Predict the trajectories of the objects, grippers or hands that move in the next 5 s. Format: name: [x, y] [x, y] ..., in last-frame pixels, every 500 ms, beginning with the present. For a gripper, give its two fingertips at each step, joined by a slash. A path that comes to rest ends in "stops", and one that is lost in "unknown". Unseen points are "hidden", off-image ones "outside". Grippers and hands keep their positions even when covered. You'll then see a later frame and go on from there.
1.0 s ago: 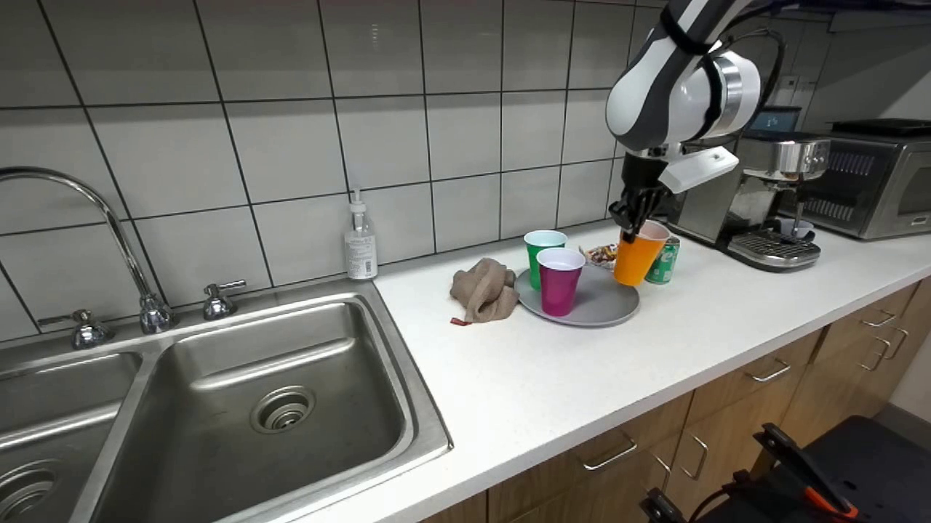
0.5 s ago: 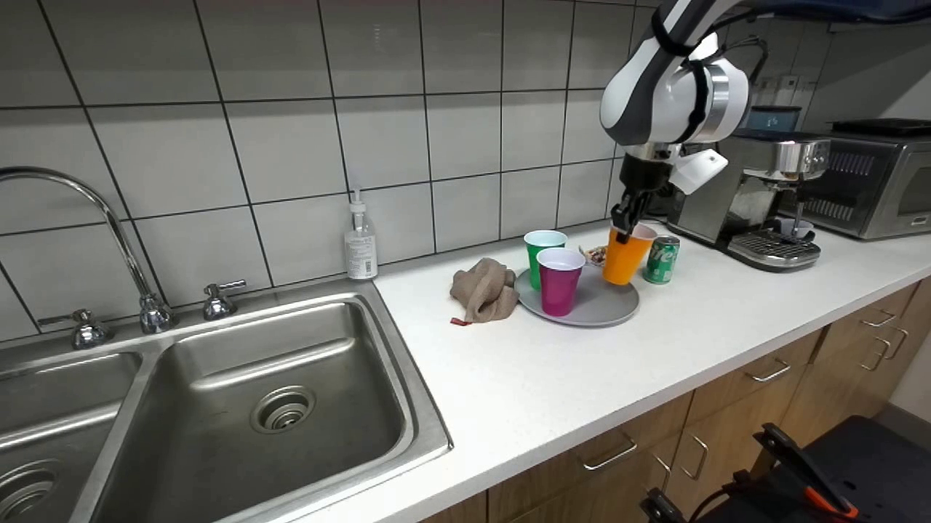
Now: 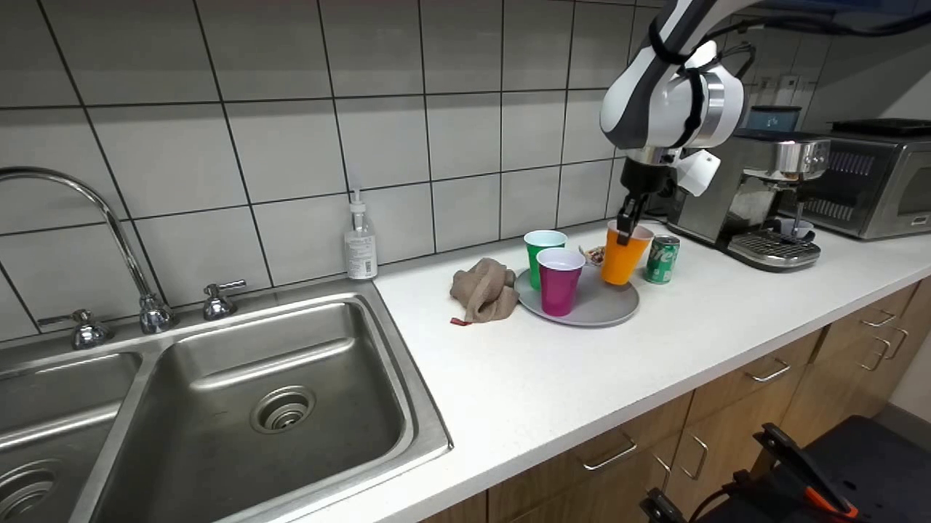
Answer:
gripper: [623, 243]/[623, 244] [620, 249]/[619, 251] [616, 254]/[616, 255] [616, 248]/[614, 259] [618, 236]/[612, 258] [619, 227]/[607, 246] [625, 222]/[607, 239] [637, 219]/[613, 233] [656, 222]/[626, 233] [672, 228]/[642, 239] [678, 231]/[647, 242]

